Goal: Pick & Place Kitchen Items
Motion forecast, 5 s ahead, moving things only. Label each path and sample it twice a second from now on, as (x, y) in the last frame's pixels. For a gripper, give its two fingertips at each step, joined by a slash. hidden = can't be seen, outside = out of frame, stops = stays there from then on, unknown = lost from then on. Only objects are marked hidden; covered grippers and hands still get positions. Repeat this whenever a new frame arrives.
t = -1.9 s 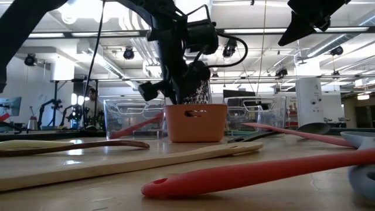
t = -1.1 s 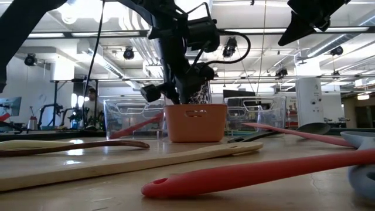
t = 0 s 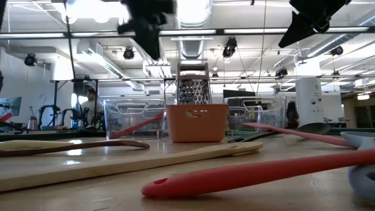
light wooden spatula: (120, 166) (120, 166) (120, 166) (120, 166) (120, 166) (120, 166) (120, 166) (120, 166) (120, 166) (118, 164) (115, 160)
robot's left gripper: (155, 55)/(154, 57) (105, 49)/(105, 48) (41, 93)/(38, 93) (42, 101)/(36, 101) (75, 98)/(69, 95) (84, 95)/(79, 92) (94, 92)/(89, 89) (95, 93)/(89, 89) (84, 107)/(77, 105) (77, 113)/(71, 112) (83, 110)/(78, 107)
robot's right gripper: (280, 46)/(280, 47) (280, 47)/(280, 47) (279, 46)/(280, 47) (275, 44)/(276, 45) (258, 42)/(257, 44) (297, 68)/(297, 71) (323, 53)/(311, 67) (303, 85)/(283, 93) (222, 121)/(200, 121) (192, 156)/(173, 151) (180, 140)/(168, 136)

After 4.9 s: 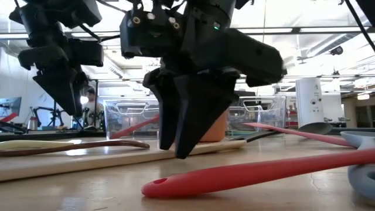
robot's left gripper: (80, 112)/(75, 110) (105, 88)/(102, 74) (129, 98)/(130, 86) (172, 107)/(177, 103) (178, 101)/(183, 96) (171, 119)/(181, 116) (164, 131)/(174, 127) (166, 133)/(182, 124) (165, 165)/(182, 165) (156, 163)/(165, 168) (144, 165)/(153, 171)
robot's right gripper: (182, 151)/(168, 145) (227, 82)/(221, 84) (278, 64)/(280, 64) (300, 66)/(304, 69) (305, 70)/(309, 73) (303, 70)/(305, 72) stops

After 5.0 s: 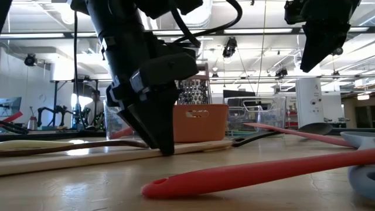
light wooden spatula: (110, 156) (114, 154) (116, 147) (120, 121) (136, 77) (144, 66) (146, 79) (143, 105) (141, 115) (139, 120) (138, 120)
robot's left gripper: (144, 165)/(153, 171) (151, 159)/(154, 161) (156, 137)/(160, 137) (166, 110)/(169, 108) (162, 56)/(166, 55) (156, 46)/(159, 45) (149, 71)/(152, 70) (150, 95)/(153, 95) (150, 105)/(154, 105) (149, 103)/(155, 103) (150, 77)/(156, 76)
robot's right gripper: (303, 70)/(305, 72) (303, 70)/(305, 72) (303, 70)/(305, 72) (304, 70)/(306, 72) (325, 74)/(330, 74) (320, 71)/(325, 71) stops

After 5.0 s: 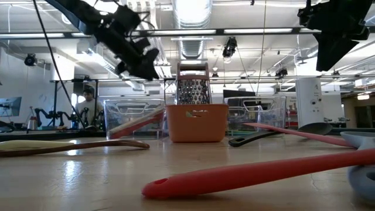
pink silicone utensil: (305, 135) (305, 135) (305, 135) (305, 135) (305, 135) (305, 135) (304, 135) (297, 129) (279, 104) (260, 79) (251, 79)
robot's left gripper: (150, 77)/(156, 76) (153, 35)/(156, 29) (143, 10)/outside (136, 39)/(135, 28) (137, 37)/(135, 26) (136, 37)/(135, 27) (136, 38)/(135, 27) (136, 38)/(135, 27) (136, 38)/(135, 27) (136, 38)/(135, 27) (135, 41)/(134, 30)
robot's right gripper: (319, 71)/(325, 71) (318, 71)/(324, 70) (297, 62)/(302, 66) (282, 73)/(287, 77) (290, 117)/(298, 115) (283, 123)/(291, 122) (290, 143)/(297, 142) (293, 142)/(294, 142) (283, 95)/(283, 96) (249, 50)/(250, 51) (240, 85)/(241, 86)

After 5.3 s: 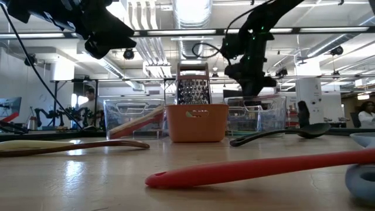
pink silicone utensil: (255, 97) (254, 109) (252, 121) (250, 130) stops
robot's left gripper: (135, 42)/(133, 32) (134, 42)/(133, 32) (134, 42)/(133, 32) (135, 42)/(133, 32) (135, 42)/(133, 31) (131, 34)/(128, 21) (100, 45)/(98, 34) (62, 87)/(61, 83) (26, 108)/(23, 108) (21, 123)/(15, 125) (10, 146)/(1, 150)
robot's right gripper: (247, 105)/(248, 105) (250, 120)/(251, 120) (251, 122)/(252, 122) (247, 117)/(252, 118) (248, 71)/(251, 72) (257, 63)/(257, 63) (252, 64)/(252, 64) (255, 74)/(255, 74) stops

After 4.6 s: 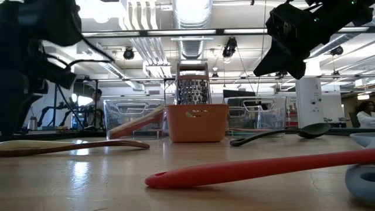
cream-handled knife: (36, 145) (38, 145) (39, 145) (40, 139) (78, 92) (145, 64) (176, 73) (182, 85) (185, 95) (186, 108) (190, 119)
robot's left gripper: (15, 128)/(8, 131) (9, 148)/(0, 151) (11, 149)/(7, 151) (13, 137)/(10, 138) (49, 93)/(47, 93) (112, 60)/(109, 62) (153, 49)/(149, 51) (163, 65)/(158, 67) (167, 76)/(163, 78) (169, 92)/(165, 93) (169, 103)/(165, 104)
robot's right gripper: (255, 74)/(255, 74) (254, 74)/(254, 74) (253, 72)/(253, 72) (253, 72)/(253, 72) (253, 73)/(253, 73) (254, 72)/(254, 72) (270, 76)/(270, 76) stops

